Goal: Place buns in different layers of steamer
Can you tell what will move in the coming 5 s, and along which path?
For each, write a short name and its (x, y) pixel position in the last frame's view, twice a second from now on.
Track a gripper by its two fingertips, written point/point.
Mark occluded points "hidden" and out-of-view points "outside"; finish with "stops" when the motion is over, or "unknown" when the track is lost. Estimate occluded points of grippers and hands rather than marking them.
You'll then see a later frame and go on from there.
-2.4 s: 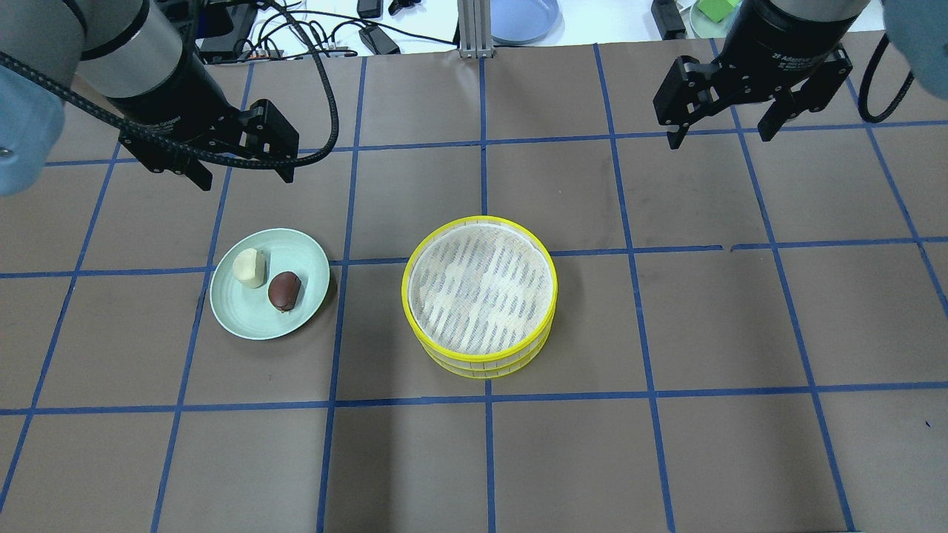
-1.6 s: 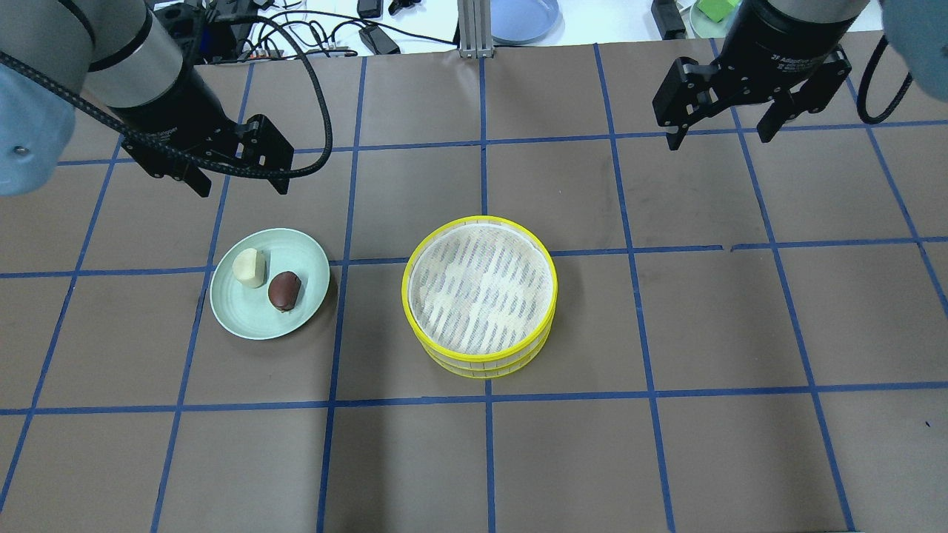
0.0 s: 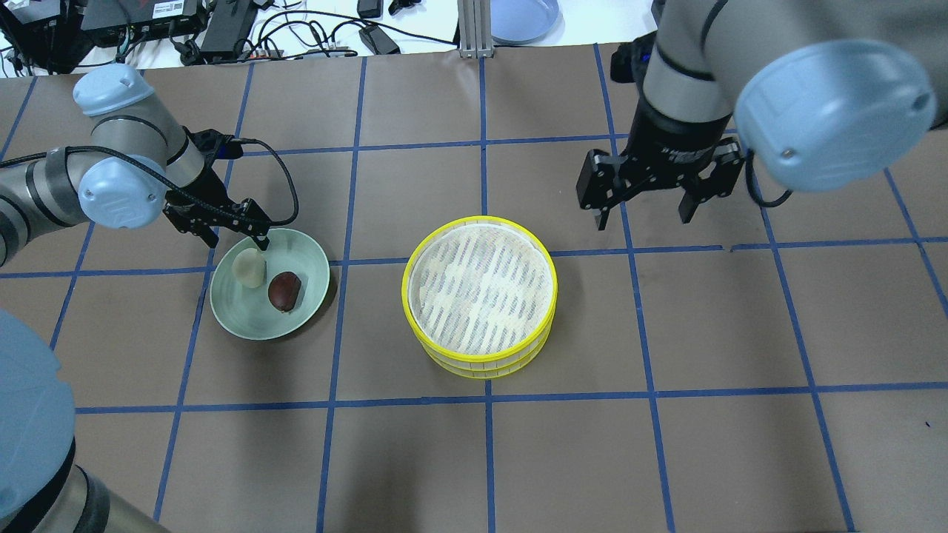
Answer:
white bun: (249, 268) (249, 269) (249, 271) (238, 253) (223, 229) (302, 230) (383, 261) (425, 290) (447, 310) (435, 314) (431, 315)
yellow-rimmed steamer tray: (480, 292) (480, 292) (480, 292) (509, 261) (549, 219) (653, 182) (691, 188) (695, 196) (683, 204) (642, 212) (557, 241)
robot's left gripper: (218, 246)/(265, 247) (226, 262)/(269, 263) (233, 266)/(263, 268) (238, 263)/(244, 264) (214, 230)/(220, 231) (293, 225)/(298, 225) (425, 272)/(430, 271) (454, 305)/(458, 304) (436, 301)/(467, 296) (370, 260)/(432, 252) (277, 237)/(338, 232)
robot's right gripper: (605, 219)/(682, 214) (540, 284)/(600, 280) (533, 298)/(579, 295) (557, 294)/(565, 294) (614, 226)/(621, 225) (742, 176)/(748, 176) (791, 188)/(798, 188) (788, 192)/(795, 192) (778, 197)/(785, 196) (737, 202)/(744, 202) (638, 236)/(645, 236)

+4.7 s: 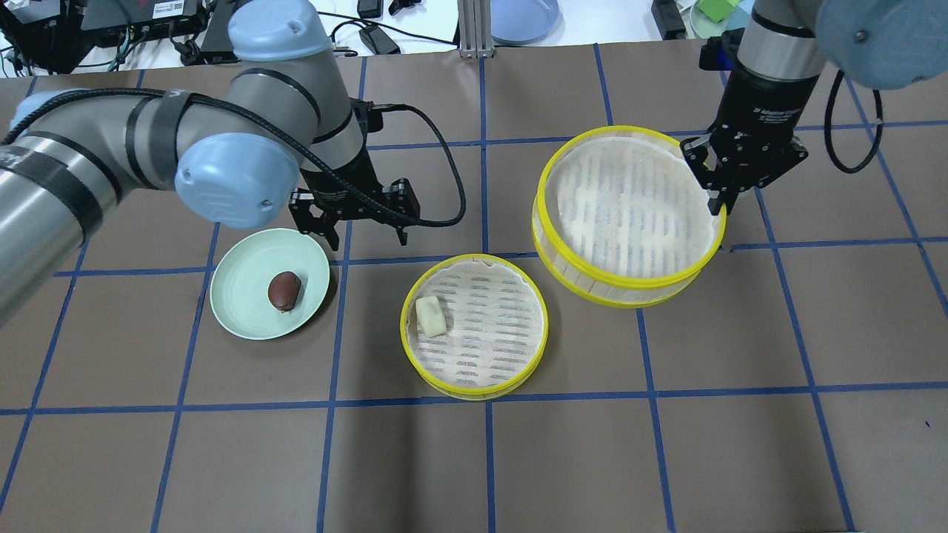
brown bun: (284, 290) (284, 290) (284, 290) (284, 290) (286, 291) (281, 284) (267, 264) (258, 224) (358, 242) (410, 266) (446, 289)
yellow-rimmed steamer tray: (628, 215) (527, 262) (480, 299) (470, 311) stops
robot's left gripper: (342, 247)/(404, 241) (247, 242)/(306, 240) (225, 270)/(277, 268) (247, 289)/(292, 287) (265, 285)/(304, 283) (280, 289)/(295, 290) (266, 264)/(272, 265) (257, 216)/(262, 217) (350, 227)/(356, 228) (430, 275)/(436, 275) (427, 286)/(453, 287)
robot's right gripper: (714, 210)/(721, 209) (603, 254)/(609, 254) (551, 295)/(557, 294) (545, 301)/(551, 300) (542, 299)/(555, 297) (537, 242)/(600, 236) (608, 161)/(689, 158) (654, 145)/(735, 139) (659, 153)/(740, 146) stops

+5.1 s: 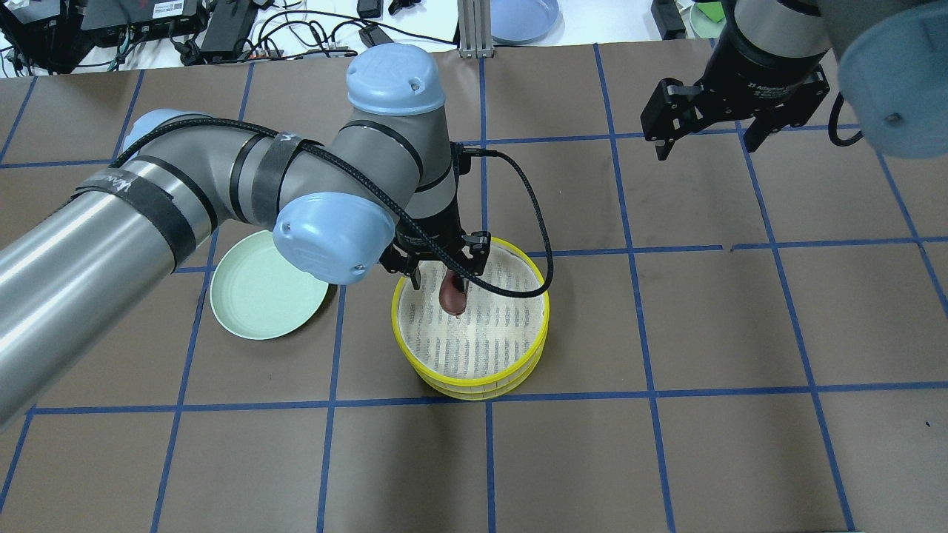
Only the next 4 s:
brown bun: (453, 293) (470, 283) (452, 283) stops
robot's left gripper: (423, 285)/(458, 286) (404, 274)/(468, 275) (369, 251)/(433, 251) (270, 198)/(339, 192) (194, 162)/(269, 154) (188, 163)/(264, 154) (208, 164)/(282, 153) (209, 174)/(284, 163) (208, 176)/(283, 165)

